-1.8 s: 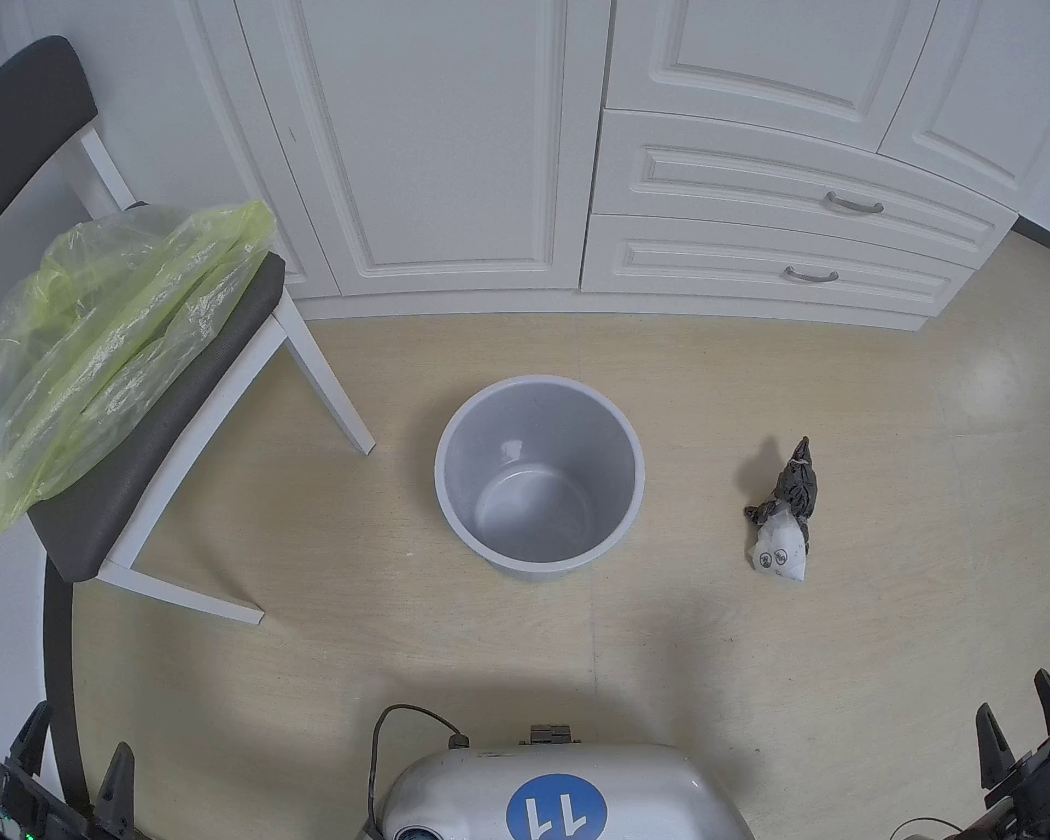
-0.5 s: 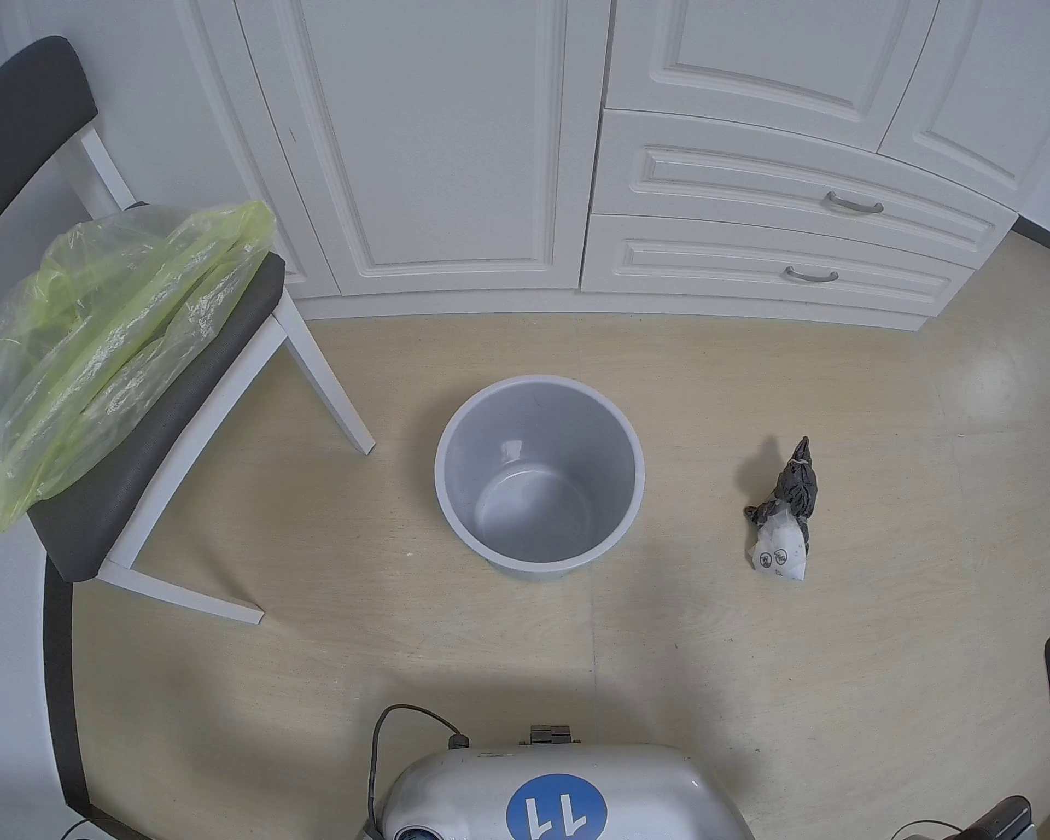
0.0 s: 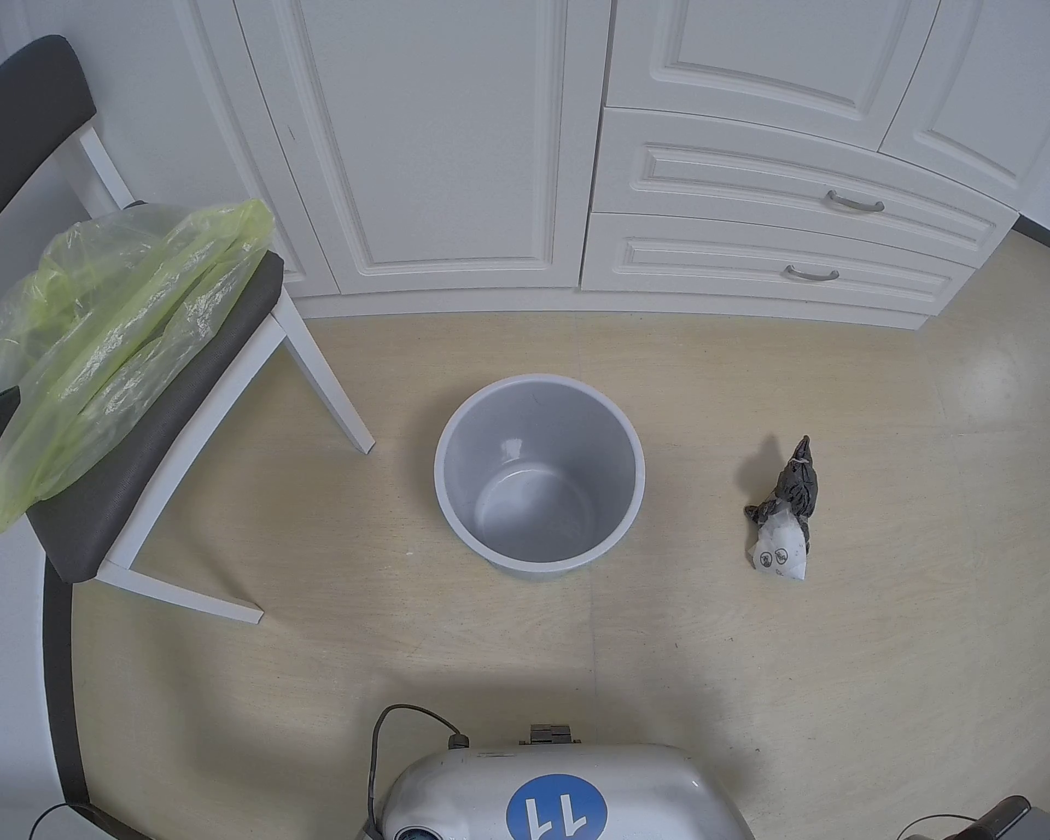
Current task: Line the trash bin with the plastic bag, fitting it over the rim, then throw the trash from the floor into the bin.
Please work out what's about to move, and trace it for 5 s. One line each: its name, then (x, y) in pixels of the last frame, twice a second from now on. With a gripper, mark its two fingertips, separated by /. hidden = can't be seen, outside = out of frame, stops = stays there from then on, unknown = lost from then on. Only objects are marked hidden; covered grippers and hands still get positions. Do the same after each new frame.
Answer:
yellow-green plastic bag: (118, 336) (118, 336) (118, 336) (118, 336) (118, 336) (118, 336) (118, 336) (121, 336) (140, 327) (196, 316) (280, 316)
robot's left gripper: outside/(13, 394) outside outside/(3, 517) outside/(4, 514) outside/(19, 498) outside/(10, 448) outside/(14, 460) outside (2, 423)/(5, 423) (111, 349)/(114, 349) (233, 265)/(238, 263)
robot's right gripper: outside (1023, 470)/outside (1018, 479)/outside (1015, 486)/outside (1018, 485)/outside (1019, 484)/outside (1013, 492)/outside (1009, 502)/outside (991, 535)/(1044, 511) (1004, 514)/outside (974, 389)/(1014, 401)

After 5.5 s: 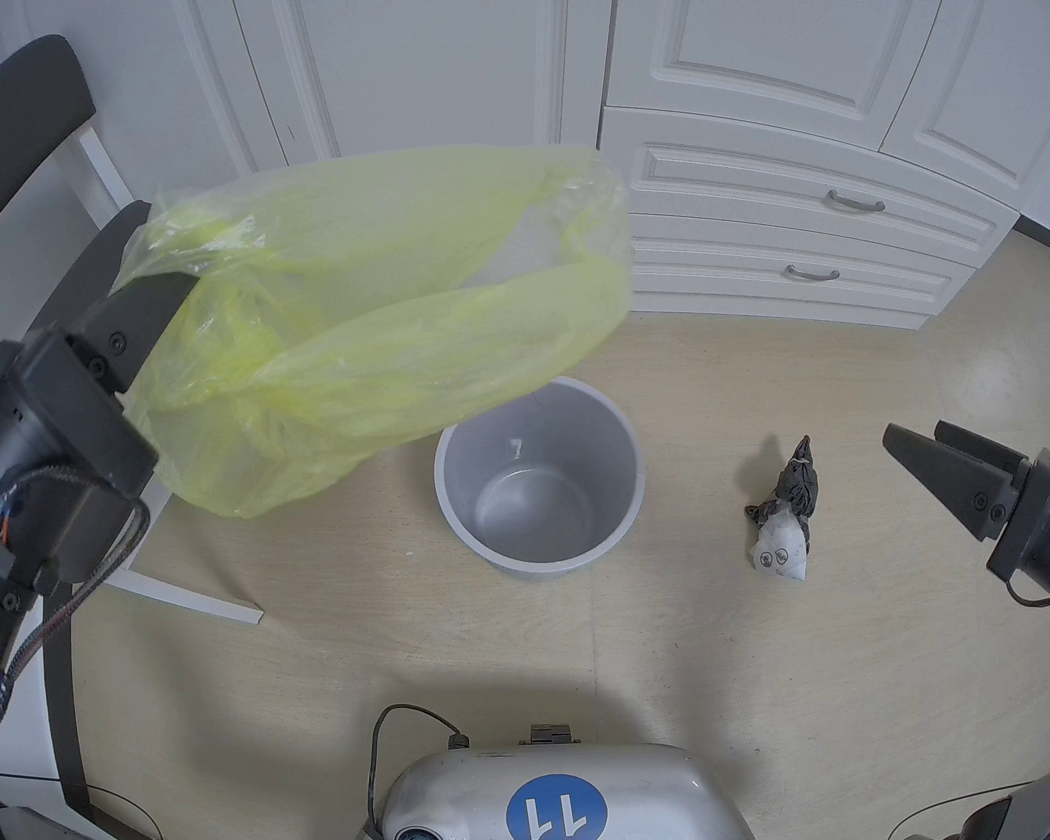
yellow-green plastic bag: (358, 315) (437, 437) (437, 560) (415, 610) (457, 612) (516, 606) (574, 600) (669, 528) (662, 550) (655, 573) (679, 566)
robot's left gripper: (209, 234)/(215, 232) (201, 331)/(202, 337) (76, 371)/(72, 381) (13, 407)/(4, 422) (15, 477)/(5, 497) (103, 563)/(97, 585) (323, 522)/(325, 534) (413, 501)/(420, 504) (376, 444)/(384, 446) (401, 462)/(408, 464) (477, 475)/(484, 478)
robot's right gripper: (892, 440)/(939, 434) (871, 439)/(922, 434) (832, 499)/(898, 478) (824, 555)/(889, 514) (792, 621)/(851, 564) (842, 565)/(848, 559) (917, 468)/(918, 467) (946, 405)/(948, 406) (930, 467)/(933, 466) (936, 533)/(939, 530) (928, 529)/(931, 526)

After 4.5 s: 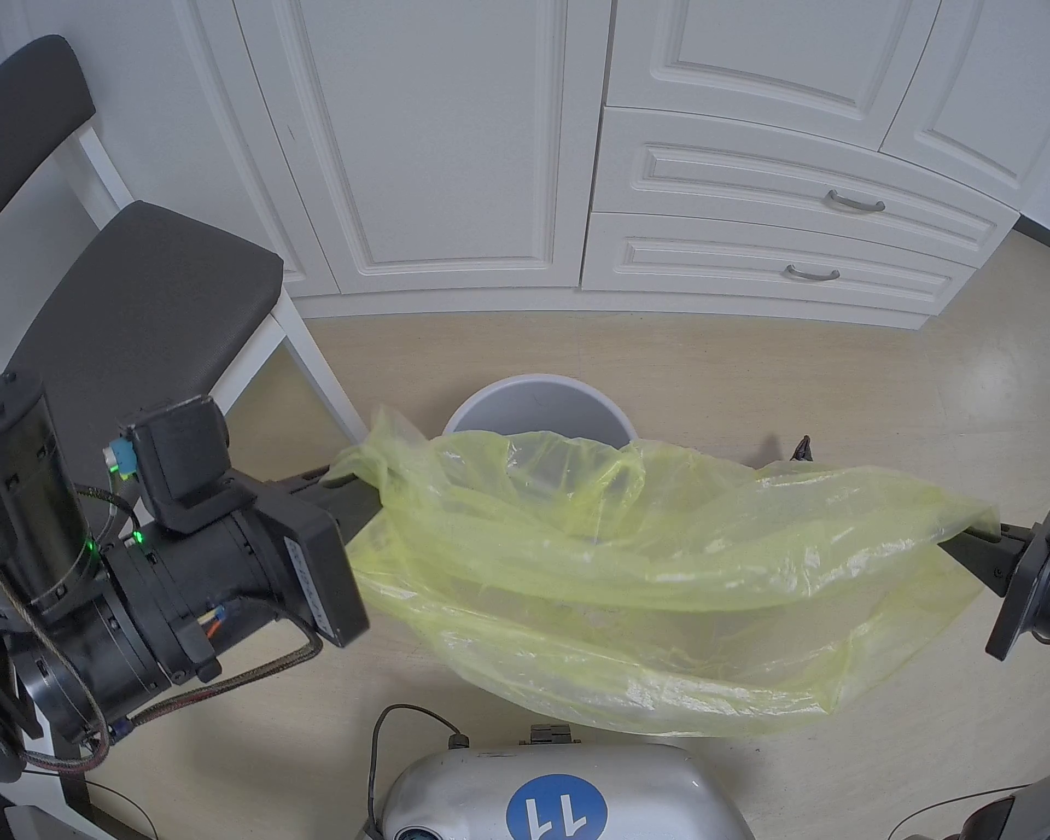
yellow-green plastic bag: (655, 573) (679, 566) (697, 552) (673, 518) (614, 496) (573, 505) (540, 502) (514, 490) (501, 474) (514, 477) (496, 470)
robot's left gripper: (401, 462)/(408, 464) (477, 475)/(484, 478) (574, 463)/(582, 465) (543, 419)/(549, 419) (494, 407)/(499, 404) (495, 437)/(499, 434) (454, 414)/(457, 412) (430, 379)/(433, 377) (414, 343)/(417, 340) (456, 386)/(459, 384) (438, 370)/(441, 367)
robot's right gripper: (936, 533)/(939, 530) (928, 529)/(931, 526) (894, 493)/(896, 492) (811, 428)/(814, 427) (671, 428)/(675, 429) (594, 450)/(597, 452) (559, 468)/(561, 471) (553, 486)/(555, 489) (555, 472)/(557, 475) (574, 464)/(575, 467) (520, 456)/(522, 458)

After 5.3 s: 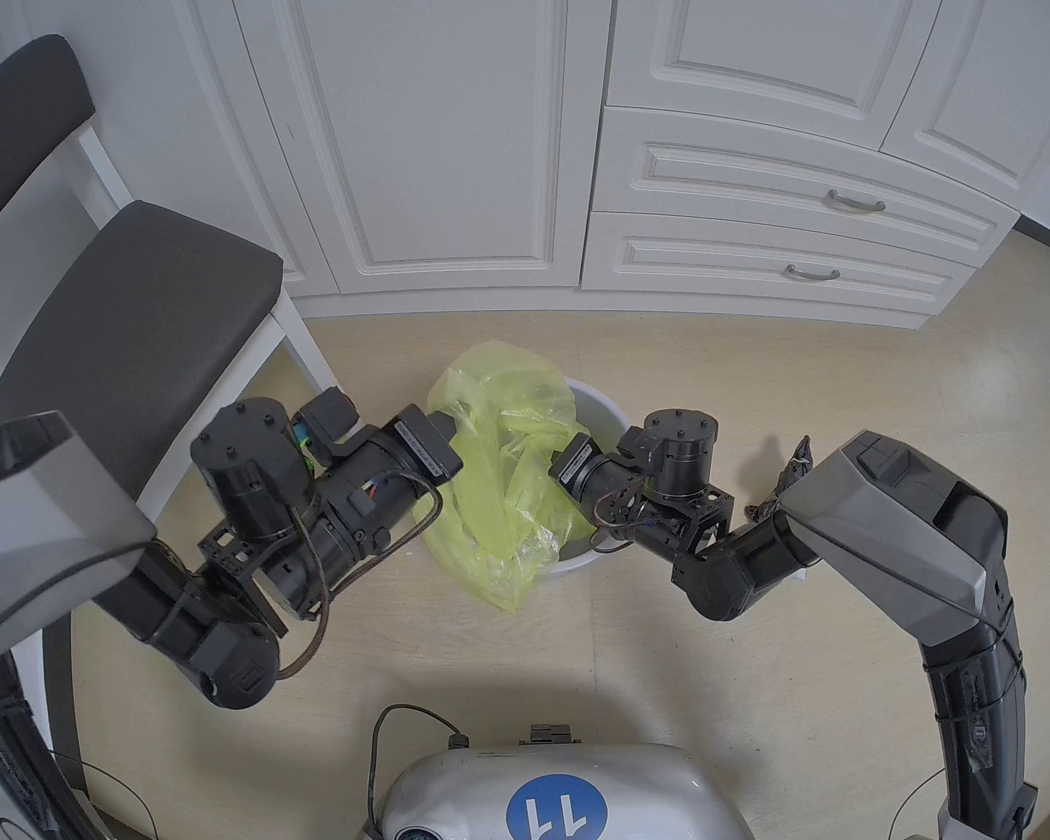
yellow-green plastic bag: (504, 474) (535, 486) (561, 491) (563, 495) (555, 515) (558, 523) (549, 521) (544, 520) (540, 517) (535, 518) (531, 512)
robot's left gripper: (470, 401)/(473, 399) (496, 442)/(499, 440) (480, 444)/(483, 442) (442, 439)/(444, 437) (419, 464)/(423, 461) (415, 508)/(419, 508) (402, 463)/(406, 462) (407, 440)/(411, 439) (412, 426)/(416, 424) (391, 444)/(436, 427) (373, 455)/(448, 435)
robot's right gripper: (533, 457)/(535, 459) (606, 428)/(608, 429) (702, 450)/(705, 449) (708, 458)/(711, 457) (714, 479)/(717, 477) (726, 521)/(728, 519) (699, 522)/(703, 519) (676, 555)/(719, 501) (655, 531)/(694, 479) (559, 536)/(620, 493) (575, 516)/(599, 501)

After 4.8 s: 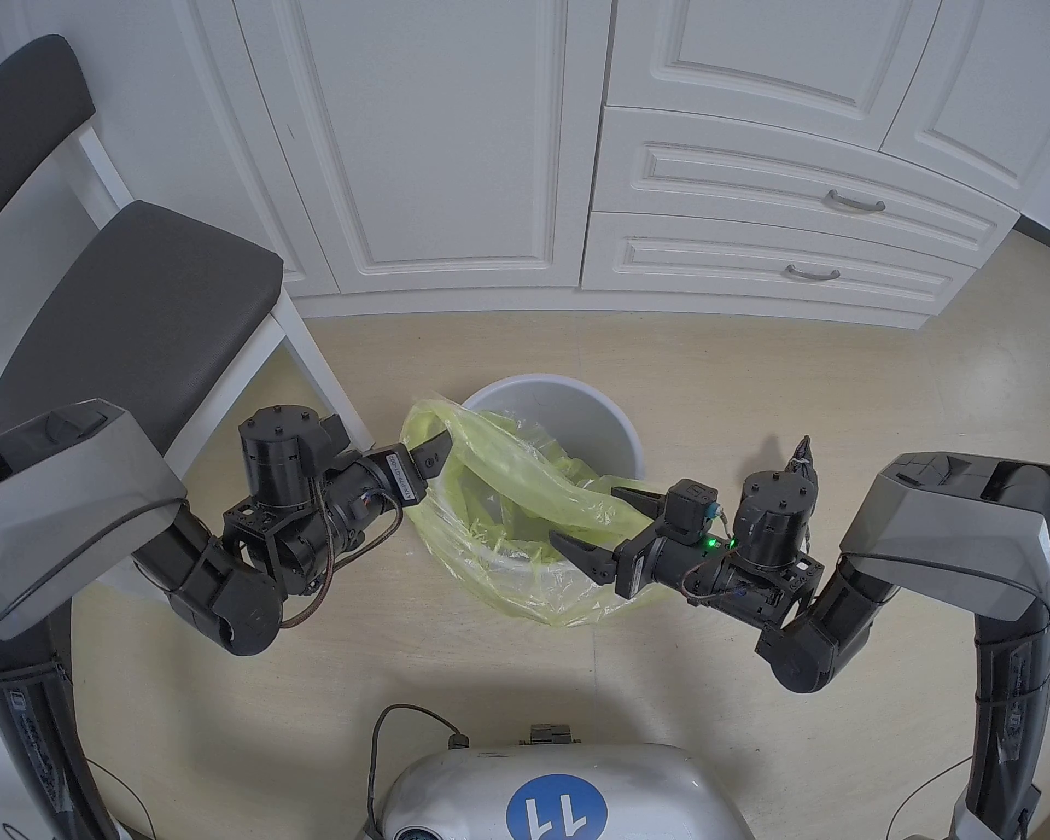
yellow-green plastic bag: (532, 517) (530, 505) (536, 456) (540, 464) (545, 463) (548, 463) (546, 461) (543, 456) (539, 458) (535, 470) (533, 475)
robot's left gripper: (374, 456)/(448, 436) (369, 446)/(444, 426) (362, 434)/(438, 414) (371, 439)/(447, 420) (391, 460)/(468, 445) (359, 441)/(433, 426) (351, 436)/(419, 411) (353, 415)/(417, 383) (341, 414)/(401, 382) (331, 428)/(389, 396) (324, 441)/(385, 412)
robot's right gripper: (554, 538)/(613, 497) (585, 470)/(589, 469) (584, 337)/(588, 339) (536, 327)/(607, 357) (623, 399)/(697, 406) (667, 433)/(739, 426) (662, 445)/(735, 436) (661, 405)/(734, 410) (652, 394)/(721, 406) (646, 412)/(712, 425) (648, 424)/(716, 435)

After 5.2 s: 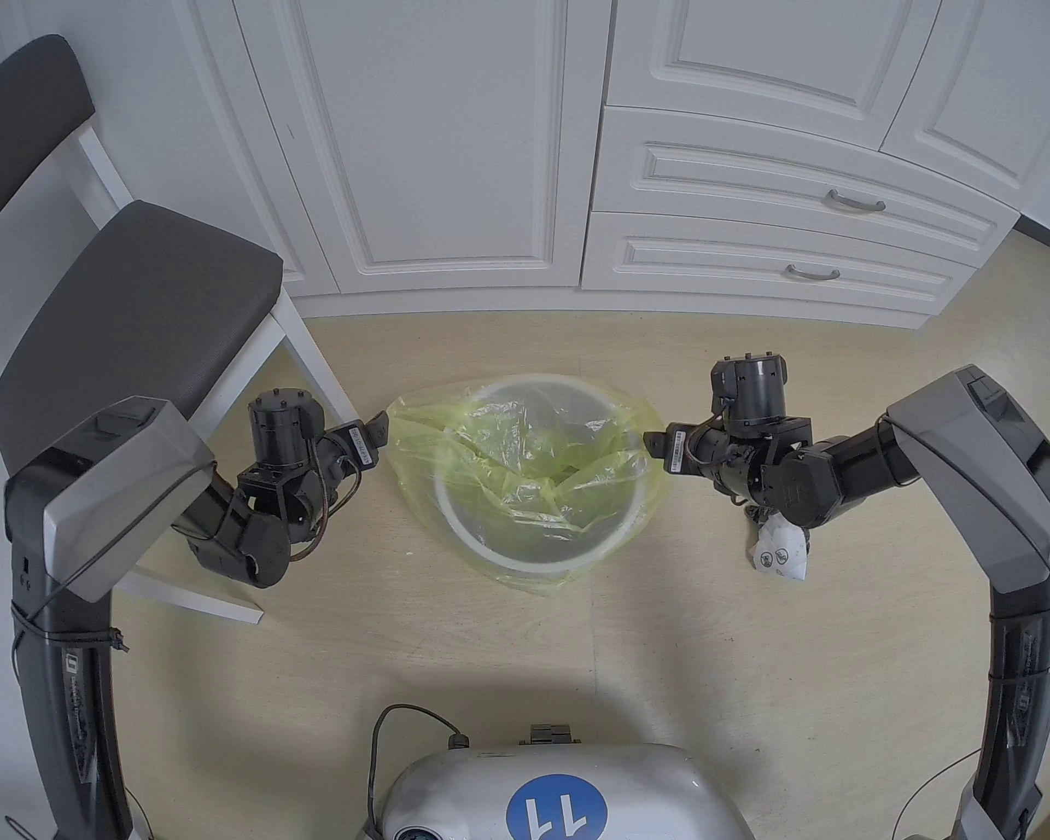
robot's left gripper: (316, 440)/(382, 418) (331, 455)/(399, 440) (337, 482)/(403, 470) (332, 499)/(394, 486) (318, 445)/(369, 417) (354, 470)/(403, 449) (374, 504)/(422, 485) (374, 503)/(423, 484) (361, 479)/(411, 458) (368, 490)/(420, 472) (356, 495)/(412, 481)
robot's right gripper: (649, 441)/(721, 446) (656, 480)/(729, 466) (664, 474)/(738, 458) (695, 469)/(769, 459) (695, 465)/(769, 457) (684, 480)/(756, 471) (677, 488)/(749, 478) (676, 490)/(748, 480) (657, 505)/(729, 495) (634, 545)/(701, 536) (655, 524)/(723, 515)

